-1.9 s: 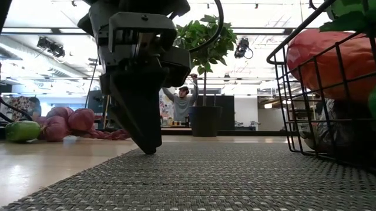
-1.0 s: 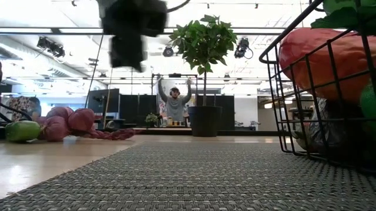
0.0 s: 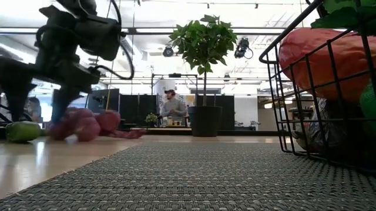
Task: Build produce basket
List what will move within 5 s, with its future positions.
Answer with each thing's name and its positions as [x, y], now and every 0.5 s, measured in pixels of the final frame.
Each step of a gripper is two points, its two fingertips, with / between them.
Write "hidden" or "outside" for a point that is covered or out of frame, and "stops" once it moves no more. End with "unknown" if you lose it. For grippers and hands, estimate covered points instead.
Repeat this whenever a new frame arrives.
green cucumber: [23, 131] [31, 132] [116, 65] [195, 8] hidden [350, 13] [334, 23] stops
robot's left gripper: [52, 122]/[14, 120] [52, 130]/[24, 131] [107, 86]/[107, 85] outside outside outside [236, 5]/outside [144, 70]/[145, 60] [111, 101]/[109, 95] [95, 122]/[92, 115] [101, 131]/[98, 128]
robot's right gripper: [372, 8]/outside [365, 13]/outside [350, 9]/[364, 45] outside/[344, 17] outside/[336, 11] outside/[336, 10] outside/[336, 11] outside/[330, 15] outside/[329, 15] outside/[336, 23] outside/[339, 25]

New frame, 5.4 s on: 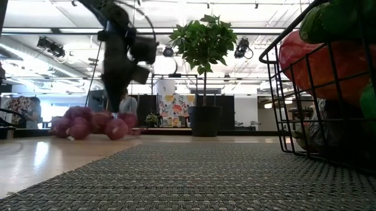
string of red onions: [95, 124] [96, 124] [96, 124] [95, 124] [88, 124] [110, 110] [141, 67] [179, 40] [208, 23] [230, 7] [253, 3]
robot's left gripper: [115, 116]/[115, 115] [152, 73]/[153, 72] [142, 95]/[151, 92] [131, 124]/[140, 124] [129, 138]/[132, 139] [141, 114]/[142, 114] [188, 51]/[189, 50] outside outside outside outside
robot's right gripper: outside/[338, 28] outside/[339, 29] outside/[338, 28] outside/[338, 29] outside/[327, 34] outside/[321, 34] outside/[300, 21] outside outside outside outside

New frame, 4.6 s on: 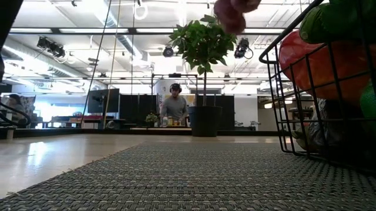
string of red onions: [236, 3] [259, 3] [282, 3] [305, 3] hidden hidden hidden hidden [300, 21] stops
robot's right gripper: outside outside outside outside outside outside outside/[307, 0] outside outside/[313, 11] outside/[316, 16] outside/[330, 24]

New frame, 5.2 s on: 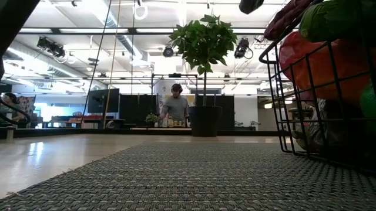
green cucumber: [333, 21] [331, 20] [335, 17] [340, 13] [343, 11] stops
string of red onions: [300, 21] [301, 19] [303, 17] [304, 15] [305, 6] hidden hidden hidden hidden hidden hidden
robot's left gripper: outside outside outside outside [311, 8]/outside [305, 17]/outside [304, 17]/outside [305, 15]/outside [289, 25]/[304, 5] [232, 10]/outside [216, 51]/[223, 37]
robot's right gripper: outside/[331, 49] outside/[352, 56] outside/[340, 53] [365, 28]/[346, 45] outside/[364, 15] outside outside outside outside outside outside

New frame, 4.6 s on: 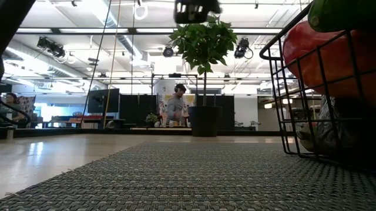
green cucumber: [343, 11] [343, 11] [343, 13] [342, 19] [341, 23] [341, 23] [343, 23] [352, 22] [361, 24] [357, 25] [356, 25]
black wire basket with produce: [330, 88] [330, 88] [331, 89] [333, 90] [334, 91] [334, 91] [335, 91] [339, 91] [345, 91] stops
grey woven placemat: [214, 177] [214, 177] [214, 177] [215, 177] [216, 177] [216, 177] [217, 177] [224, 177] [234, 177] stops
robot's left gripper: [218, 11]/outside [217, 55]/[223, 41] [249, 63]/[258, 50] [261, 72]/[270, 62] [220, 88]/[225, 81] [189, 105]/[190, 101] [190, 145]/[192, 145] [203, 155]/[206, 157] [218, 155]/[222, 157] [166, 115]/[166, 114] [236, 0]/outside

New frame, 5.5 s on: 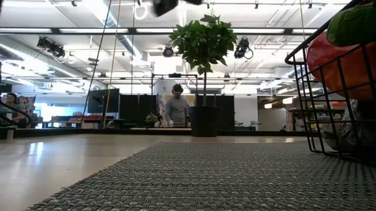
green cucumber: [356, 25] [356, 25] [356, 25] [356, 25] [356, 25] [356, 25] [356, 25] [356, 25] [356, 25] [359, 20] [362, 16]
grey woven placemat: [231, 177] [231, 177] [231, 177] [231, 177] [231, 177] [231, 177] [231, 177] [231, 177] [231, 177] [225, 178] [220, 178]
robot's left gripper: [206, 3]/[206, 3] [154, 17]/[154, 17] [119, 34]/[119, 34] [102, 42]/[102, 42] [98, 46]/[98, 46] [98, 52]/[97, 49] stops
robot's right gripper: outside outside outside outside outside outside [288, 13]/[288, 13] [316, 77]/[316, 77] [361, 116]/[361, 116] outside [352, 150]/[352, 150]

